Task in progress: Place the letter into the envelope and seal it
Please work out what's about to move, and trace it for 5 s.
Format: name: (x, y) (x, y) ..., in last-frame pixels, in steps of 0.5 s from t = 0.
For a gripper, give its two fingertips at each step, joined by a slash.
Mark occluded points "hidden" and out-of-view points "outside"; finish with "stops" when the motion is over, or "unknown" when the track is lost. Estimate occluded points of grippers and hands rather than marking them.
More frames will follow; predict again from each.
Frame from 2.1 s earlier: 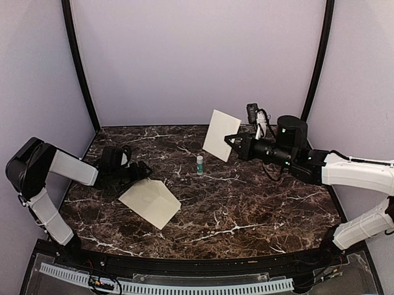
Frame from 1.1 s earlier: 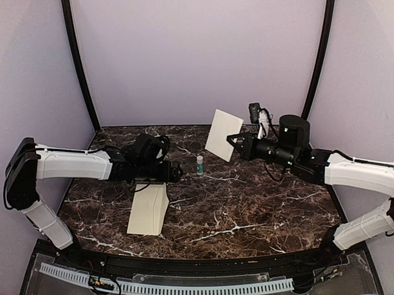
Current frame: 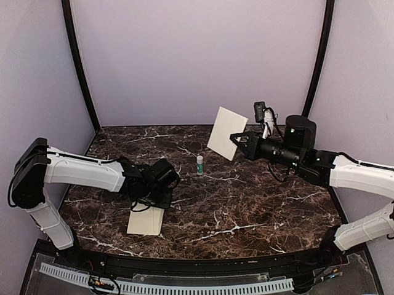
cream envelope: (149, 208) (147, 208) (151, 208) (172, 206) (186, 204) (186, 204) stops
folded white letter: (227, 133) (226, 134) (225, 135) (228, 134) (232, 136) (230, 146) (211, 171) (200, 188) (204, 198) (208, 205) (208, 204)
robot's left gripper: (159, 199)/(168, 201) (161, 199)/(165, 199) (163, 200)/(164, 200) (187, 193)/(187, 193) (198, 193)/(210, 189) (166, 175)/(181, 172) (160, 190)/(173, 189) (160, 198)/(172, 197) (162, 201)/(173, 200) (168, 201)/(177, 200) (170, 202)/(178, 201)
robot's right gripper: (231, 136)/(231, 136) (229, 138)/(229, 137) (229, 137)/(229, 137) (231, 137)/(231, 137) (237, 137)/(237, 137) (234, 147)/(234, 147) (214, 171)/(214, 171) (203, 189)/(203, 189) (207, 195)/(208, 195) (216, 203)/(216, 203) (214, 202)/(215, 202)

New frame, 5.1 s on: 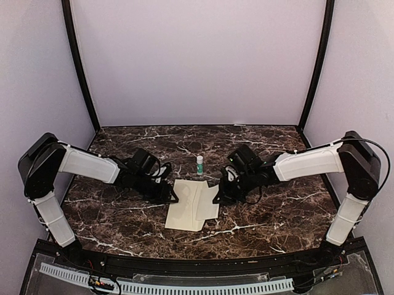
cream envelope: (189, 204) (191, 205) (191, 205) (193, 205) (195, 205) (197, 205) (201, 205) stops
folded white letter: (207, 203) (206, 206) (203, 206) (200, 205) (198, 203) (199, 202) stops
robot's left gripper: (170, 202)/(178, 201) (172, 203)/(180, 202) (173, 203)/(180, 202) (174, 203)/(181, 203) (176, 204)/(182, 204) (174, 203)/(181, 202) (173, 199)/(182, 198) (177, 200)/(184, 198) (179, 202)/(186, 201) (181, 203)/(187, 202) (183, 202)/(188, 201)
robot's right gripper: (214, 201)/(214, 202) (214, 205)/(214, 205) (210, 205)/(211, 205) (205, 203)/(206, 203) (203, 202)/(203, 202) (203, 199)/(210, 201) (208, 196)/(217, 197) (209, 195)/(215, 196) (208, 197)/(215, 198) (209, 199)/(215, 200) (205, 199)/(211, 199)

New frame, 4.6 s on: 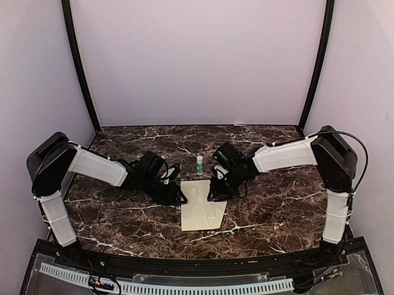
robot's left gripper: (181, 203)/(187, 202) (183, 202)/(188, 201) (183, 201)/(188, 201) (181, 201)/(189, 200) (184, 202)/(190, 201) (184, 202)/(190, 201) (182, 200)/(189, 200) (185, 202)/(191, 202) (185, 202)/(191, 202) (169, 179)/(180, 178) (132, 136)/(147, 133)
robot's right gripper: (209, 199)/(214, 200) (204, 199)/(210, 199) (203, 199)/(208, 199) (206, 199)/(213, 200) (204, 200)/(210, 201) (203, 200)/(209, 200) (206, 199)/(214, 200) (204, 199)/(212, 200) (203, 199)/(210, 200) (205, 180)/(216, 181) (214, 158)/(229, 158)

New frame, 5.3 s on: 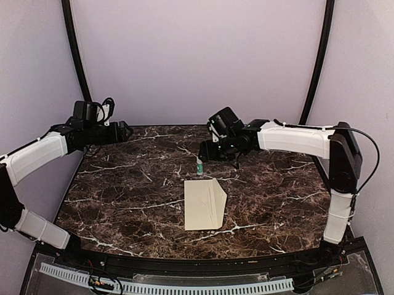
green and white glue stick: (199, 165) (199, 165) (199, 165) (197, 162) (185, 153) (179, 154) (177, 155) (176, 156) stops
small white glue cap: (199, 159) hidden hidden hidden (189, 142) (186, 145) (184, 147) (184, 147) (187, 142) stops
robot's left gripper: (117, 134)/(133, 131) (112, 131)/(129, 129) (112, 132)/(129, 129) (119, 134)/(134, 132) (155, 141)/(161, 149) (171, 158)/(173, 166) (174, 162)/(175, 167) stops
robot's right gripper: (199, 157)/(215, 156) (191, 164)/(204, 162) (194, 163)/(201, 162) (194, 162)/(199, 161) (180, 144)/(182, 144) (173, 151)/(175, 151) (170, 154)/(172, 154) (169, 156)/(172, 155) (177, 143)/(183, 145) (178, 142)/(181, 144) (177, 143)/(179, 145)

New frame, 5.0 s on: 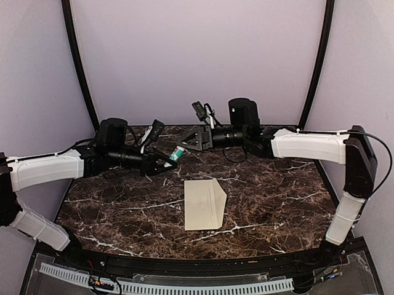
green and white glue stick: (174, 157) (175, 157) (176, 155) (179, 155) (180, 154) (175, 153) (142, 125) stops
small white glue cap: (185, 143) (186, 143) (188, 141) (190, 141) (194, 137) (218, 120) (245, 151) hidden hidden hidden hidden
robot's left gripper: (175, 163)/(176, 165) (175, 163)/(176, 165) (176, 160)/(178, 162) (178, 159)/(180, 162) (179, 160)/(181, 163) (177, 163)/(179, 165) (143, 133)/(146, 134) stops
robot's right gripper: (176, 144)/(179, 145) (177, 145)/(178, 146) (180, 141)/(182, 141) (183, 140)/(185, 141) (186, 139)/(188, 139) (210, 116)/(213, 117) (242, 153)/(246, 153) (248, 173)/(252, 172) (246, 180)/(250, 180) (243, 180)/(251, 180) (240, 178)/(257, 177)

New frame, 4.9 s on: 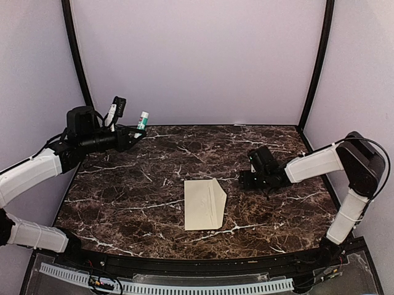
green and white glue stick: (142, 124) (157, 126) (189, 130) (193, 128) (194, 127) (200, 126) (199, 130) stops
robot's left gripper: (142, 132)/(145, 133) (160, 133)/(162, 135) (193, 138)/(193, 141) (199, 137)/(200, 140) (198, 136)/(200, 139) (193, 148)/(198, 160) (200, 151)/(200, 158) (201, 150)/(201, 154) (203, 151)/(203, 155) (203, 151)/(203, 154) (202, 149)/(204, 151)
robot's right gripper: (240, 179)/(256, 178) (235, 129)/(251, 130) (204, 126)/(211, 122) (192, 128)/(195, 124) (189, 126)/(191, 125) (195, 124)/(196, 122) (193, 130)/(194, 128) (193, 133)/(193, 131) stops

